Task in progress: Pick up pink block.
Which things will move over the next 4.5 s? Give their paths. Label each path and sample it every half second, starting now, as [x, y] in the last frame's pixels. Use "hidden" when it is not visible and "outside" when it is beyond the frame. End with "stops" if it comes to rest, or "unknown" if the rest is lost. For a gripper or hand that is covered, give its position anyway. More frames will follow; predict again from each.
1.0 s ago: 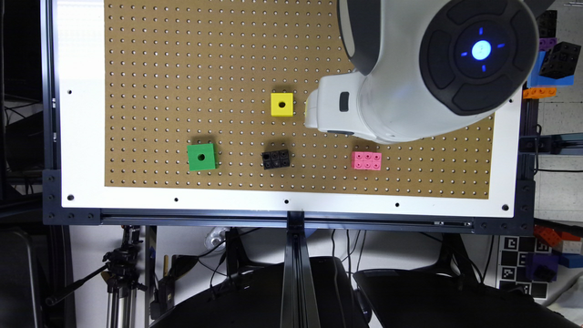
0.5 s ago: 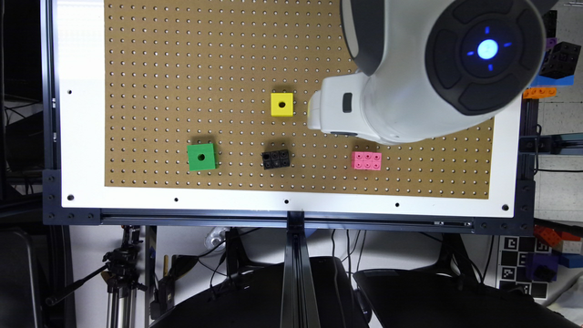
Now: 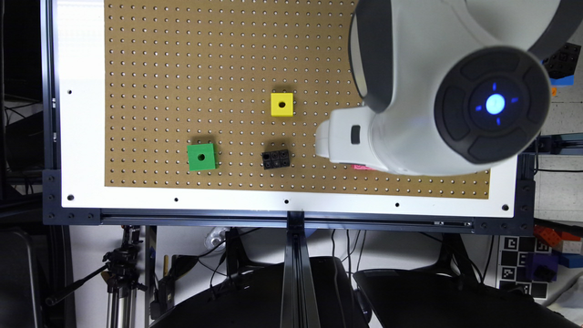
gripper: [367, 149] [377, 154] [371, 153] [371, 164] [368, 164] [366, 164] [365, 164] [365, 164] [368, 166] [374, 167]

